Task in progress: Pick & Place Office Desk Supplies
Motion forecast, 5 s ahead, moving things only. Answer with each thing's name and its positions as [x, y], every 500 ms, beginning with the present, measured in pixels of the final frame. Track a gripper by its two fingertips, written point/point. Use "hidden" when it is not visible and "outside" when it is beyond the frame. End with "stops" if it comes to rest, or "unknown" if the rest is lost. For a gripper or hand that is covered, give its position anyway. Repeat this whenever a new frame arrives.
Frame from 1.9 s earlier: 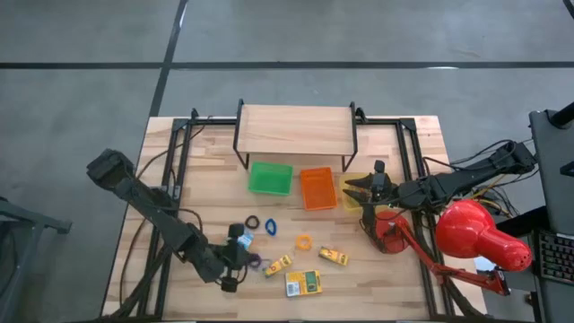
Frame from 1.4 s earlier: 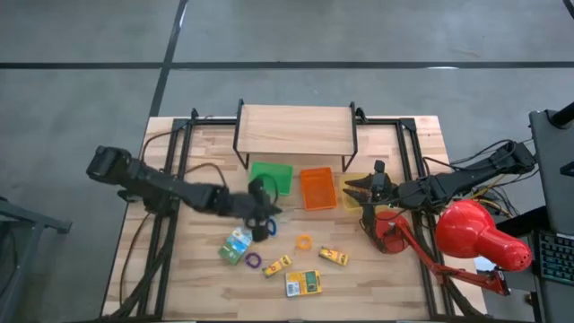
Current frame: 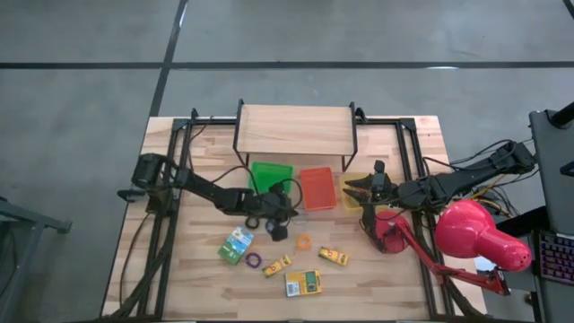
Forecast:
robot's left gripper: [297, 215]/[297, 215] [297, 214]/[297, 215] [296, 213]/[297, 219] [293, 207]/[293, 215] [257, 195]/[255, 204] [231, 194]/[229, 203] stops

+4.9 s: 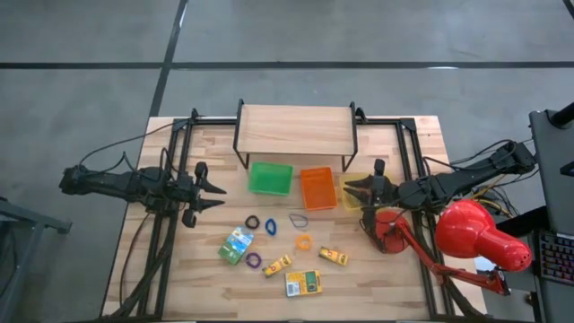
thin grey hair tie: [299, 221] [299, 221] [299, 221] [299, 221] [299, 221] [299, 221] [299, 221] [298, 219] [295, 214] [312, 202] [341, 192]
robot's right gripper: [343, 188]/[344, 184] [335, 206]/[335, 202] [313, 221]/[312, 217] [305, 233]/[303, 223] [304, 230]/[302, 223] [304, 231]/[303, 224] [304, 229]/[304, 226] [301, 225]/[301, 225] [293, 222]/[293, 222] [311, 209]/[311, 208] [355, 189]/[355, 189]

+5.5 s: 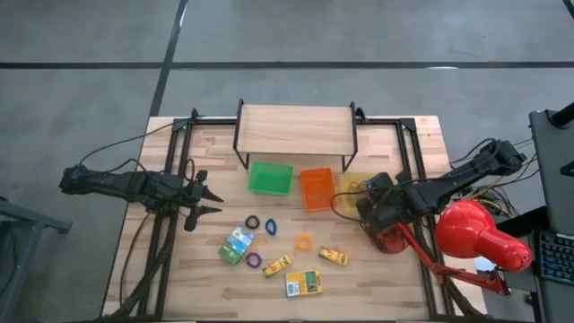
robot's right gripper: [370, 187]/[370, 187] [370, 188]/[370, 188] [366, 190]/[369, 189] [362, 191]/[370, 188] [359, 191]/[367, 187] [336, 194]/[342, 185] [329, 231]/[329, 218] [333, 222]/[334, 210] [334, 226]/[335, 215] [334, 230]/[335, 218] [334, 246]/[336, 236]

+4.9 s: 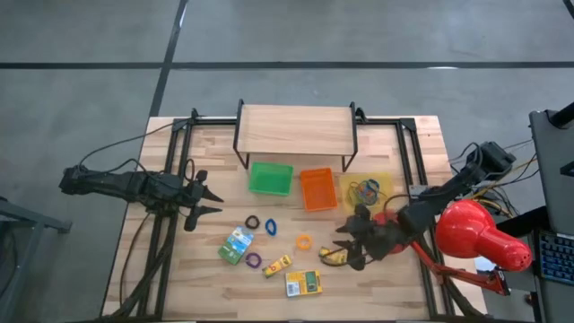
yellow glue stick box: [334, 257] [334, 257] [334, 254] [330, 242] [325, 227] [320, 212] [323, 196] [324, 185] [324, 191] [323, 196] [323, 196]
robot's right gripper: [334, 242]/[336, 232] [335, 260]/[338, 250] [335, 260]/[338, 251] [335, 260]/[338, 252] [332, 256]/[333, 250] [318, 215]/[322, 211] [318, 188]/[322, 184] [321, 189]/[325, 186] [320, 190]/[324, 188] [317, 192]/[323, 188] [315, 194]/[322, 189]

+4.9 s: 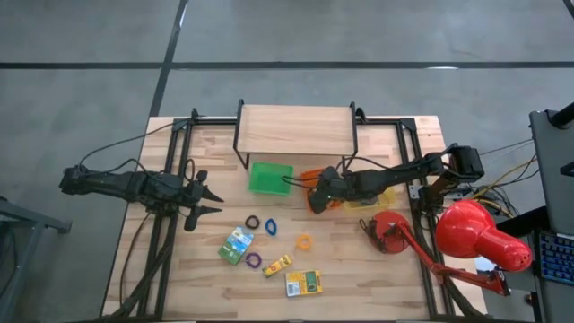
yellow glue stick box: [277, 266] [277, 266] [277, 266] [277, 266] [277, 266] [277, 266] [277, 266] [277, 266] [278, 266] [276, 266] [280, 235]
robot's right gripper: [316, 193]/[323, 189] [312, 201]/[315, 194] [307, 225]/[307, 217] [292, 247]/[290, 236] [280, 265]/[276, 254] [277, 272]/[272, 262] [281, 272]/[277, 262] [282, 270]/[278, 261] [282, 269]/[279, 261] [280, 267]/[278, 261] [278, 244]/[278, 237]

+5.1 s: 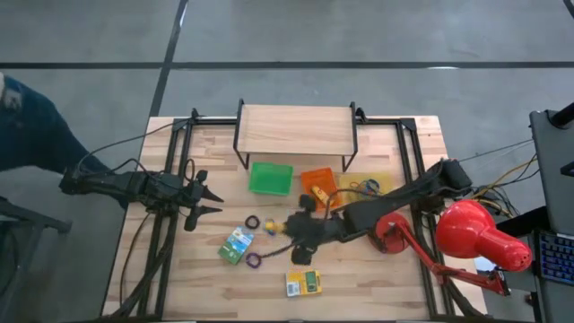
yellow glue stick box: [281, 228] [300, 207] [320, 187] [317, 192] [314, 197] stops
robot's right gripper: [282, 232]/[283, 226] [314, 197]/[319, 194] [320, 190]/[325, 187] [317, 193]/[323, 190] [314, 193]/[323, 189] [302, 197]/[311, 189] [289, 224]/[293, 211] [280, 233]/[277, 227] [269, 243]/[265, 237] [261, 242]/[257, 237] [253, 243]/[248, 239]

